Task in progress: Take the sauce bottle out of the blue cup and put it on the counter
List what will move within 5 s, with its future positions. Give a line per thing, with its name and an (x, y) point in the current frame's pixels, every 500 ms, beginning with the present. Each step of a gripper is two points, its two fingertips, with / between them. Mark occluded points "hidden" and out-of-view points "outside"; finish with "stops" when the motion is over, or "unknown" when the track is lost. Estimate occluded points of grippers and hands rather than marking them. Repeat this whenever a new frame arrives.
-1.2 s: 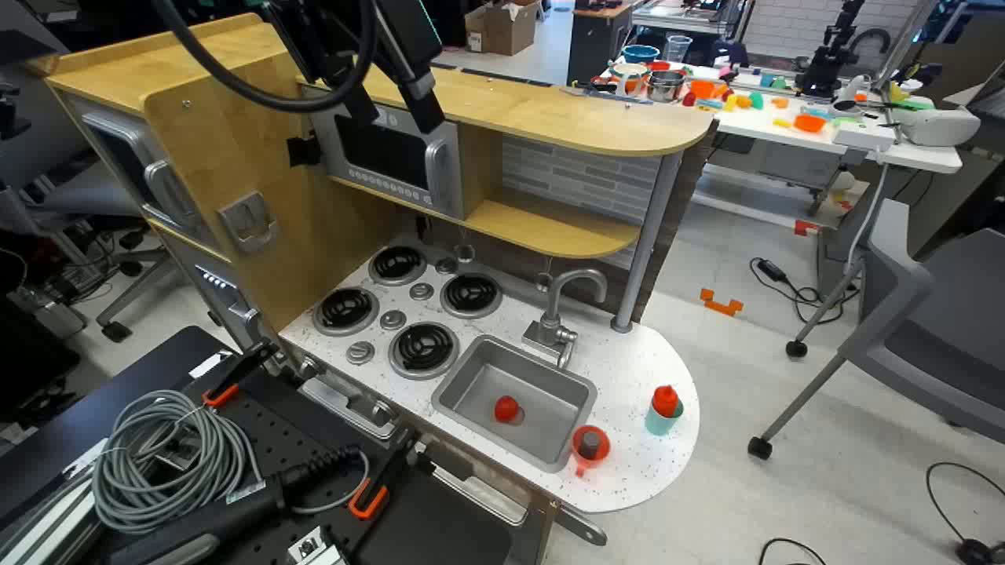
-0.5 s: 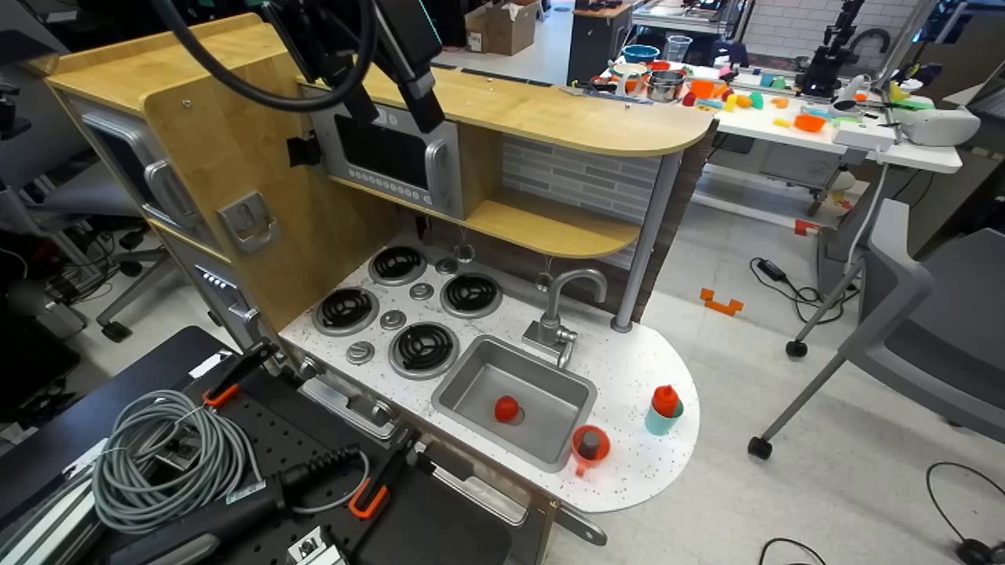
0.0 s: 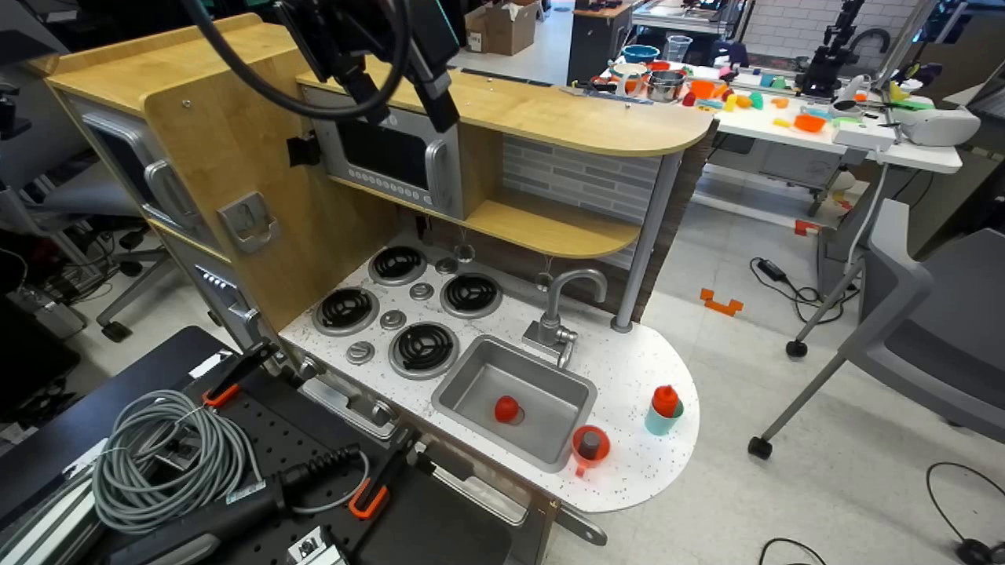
gripper: (451, 123)/(387, 119) (589, 174)/(493, 161) (662, 301)/(563, 267) (710, 407)/(615, 356) (729, 450)/(641, 395) (747, 436)/(669, 387) (755, 412)/(683, 371) (725, 393)/(662, 359) (703, 393)/(644, 361) (697, 406)/(639, 377) (697, 408)/(640, 380)

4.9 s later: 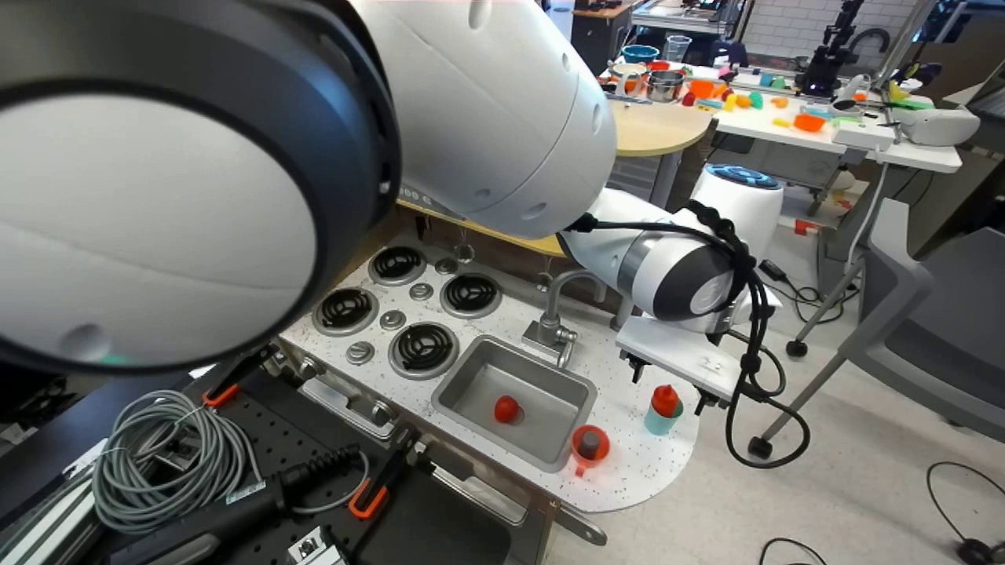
red sauce bottle: (663, 408) (663, 408) (663, 403) (664, 390) (663, 378) (659, 403) (654, 438) (649, 460) (643, 474) (648, 472) (652, 469)
gripper: (696, 409)/(639, 381) (683, 407)/(646, 389) (678, 403)/(655, 393) (680, 392)/(655, 382) (684, 366)/(658, 355) (674, 403)/(646, 389) (678, 435)/(650, 420) (662, 467)/(636, 450) (661, 473)/(636, 458) (666, 471)/(641, 456) (696, 463)/(643, 432)

